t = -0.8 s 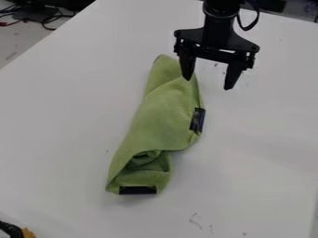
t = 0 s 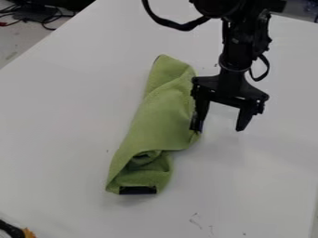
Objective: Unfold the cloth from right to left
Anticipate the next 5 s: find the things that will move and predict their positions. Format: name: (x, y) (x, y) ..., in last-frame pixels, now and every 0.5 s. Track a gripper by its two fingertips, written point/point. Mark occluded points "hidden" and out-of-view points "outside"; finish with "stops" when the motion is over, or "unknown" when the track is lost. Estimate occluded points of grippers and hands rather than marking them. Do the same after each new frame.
green cloth: (157, 125) (156, 125) (156, 125) (156, 125) (157, 125) (156, 125) (146, 126) (129, 128) (114, 131) (101, 138) (90, 144)
black robot gripper: (199, 121)/(239, 131) (186, 107)/(222, 118) (183, 107)/(219, 117) (187, 117)/(210, 122) (191, 123)/(200, 125) (188, 115)/(193, 116) (149, 83)/(155, 83) (99, 83)/(105, 82) (60, 97)/(67, 96) (37, 115)/(43, 114) (17, 131)/(23, 130)

